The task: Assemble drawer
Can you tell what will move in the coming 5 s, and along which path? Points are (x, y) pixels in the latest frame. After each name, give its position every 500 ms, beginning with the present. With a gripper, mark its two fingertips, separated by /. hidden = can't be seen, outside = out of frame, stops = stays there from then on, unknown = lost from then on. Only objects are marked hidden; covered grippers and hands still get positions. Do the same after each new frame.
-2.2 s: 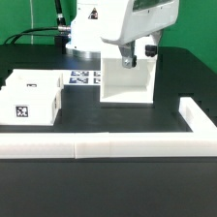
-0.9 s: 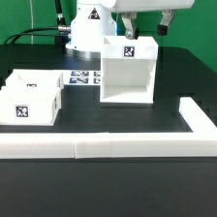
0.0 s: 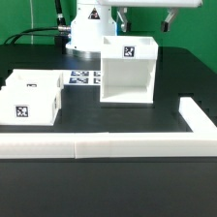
white drawer housing: (129, 69) (129, 69) (129, 69) (128, 69) (128, 70) (127, 76) (128, 86) (129, 92) (131, 95) (133, 92) (140, 90)
gripper: (130, 32)/(161, 32) (132, 36)/(164, 36) (138, 45)/(168, 44) (148, 49)/(155, 49) (150, 49)/(152, 49) (152, 53)/(154, 53) (152, 64)/(154, 64) (159, 71)/(161, 70) (162, 70)/(164, 70) (165, 72)/(168, 72) (171, 70)/(173, 70)

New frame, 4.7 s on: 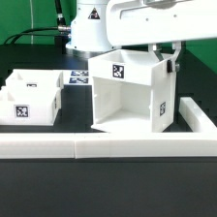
white drawer housing: (133, 91) (145, 90) (153, 91) (160, 93) (166, 96) (168, 98) stops
gripper: (167, 71)/(170, 71) (168, 71)/(170, 71) (169, 69)/(171, 69) (182, 75)/(184, 75) (191, 81)/(192, 81) (191, 81)/(193, 82) (184, 79)/(203, 82) (172, 59)/(199, 57) (160, 53)/(194, 49) (137, 49)/(180, 45) (103, 53)/(144, 48)

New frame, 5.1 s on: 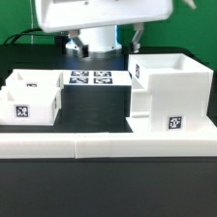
white drawer with knob: (27, 105) (27, 105) (27, 105) (27, 105) (27, 105) (27, 105) (27, 105) (28, 105) (33, 103) (47, 97) (51, 101)
gripper: (94, 55)/(134, 50) (75, 60)/(114, 56) (50, 74)/(87, 73) (42, 95)/(77, 94) (32, 100)/(68, 99) (35, 108)/(70, 108) (51, 109)/(60, 109) (54, 109)/(56, 109) (61, 106)/(64, 106) (73, 99)/(75, 99) (73, 102)/(75, 102)

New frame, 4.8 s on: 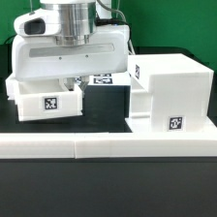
white drawer with knob: (48, 98) (56, 107) (62, 110) (73, 112) (77, 114) (85, 116) (96, 116) (99, 117) (98, 117) (104, 118) (111, 119)
gripper: (72, 100)/(75, 100) (72, 105)/(73, 104) (73, 105)/(74, 104) (71, 106)/(71, 105) (73, 108)/(73, 108) (79, 111)/(79, 110) (91, 112)/(91, 111) (93, 111)/(93, 110) (91, 111)/(91, 110) (99, 112)/(99, 111) (101, 113)/(101, 112)

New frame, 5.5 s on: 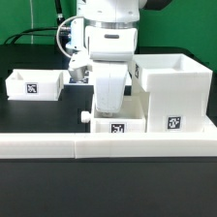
white drawer housing: (169, 99) (169, 99) (169, 99) (170, 99) (170, 99) (170, 99) (170, 99) (169, 98) (171, 98) (172, 99) (173, 99)
white drawer with knob: (117, 119) (118, 119) (119, 119) (120, 119) (120, 119) (120, 119) (120, 120) (120, 119) (123, 119) stops
gripper: (107, 114)/(107, 113) (108, 114)/(108, 113) (107, 115)/(107, 114) (108, 115)/(108, 114) (107, 114)/(107, 113) (107, 115)/(107, 114) (106, 115)/(106, 114) (106, 116)/(106, 115) (109, 116)/(108, 115) (109, 117)/(109, 116) (112, 116)/(112, 115)

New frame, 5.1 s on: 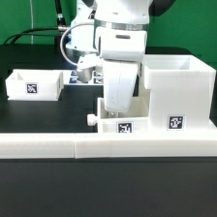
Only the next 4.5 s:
white drawer with knob: (124, 119) (124, 120) (124, 121) (124, 121) (124, 121) (125, 121) (128, 119) (129, 119) stops
gripper: (112, 116)/(112, 115) (112, 116)/(112, 107) (98, 94)/(98, 82) (73, 95)/(73, 81) (58, 111)/(56, 95) (77, 121)/(76, 103) (85, 121)/(85, 103) (88, 125)/(90, 107) (88, 125)/(95, 107) (88, 125)/(96, 108)

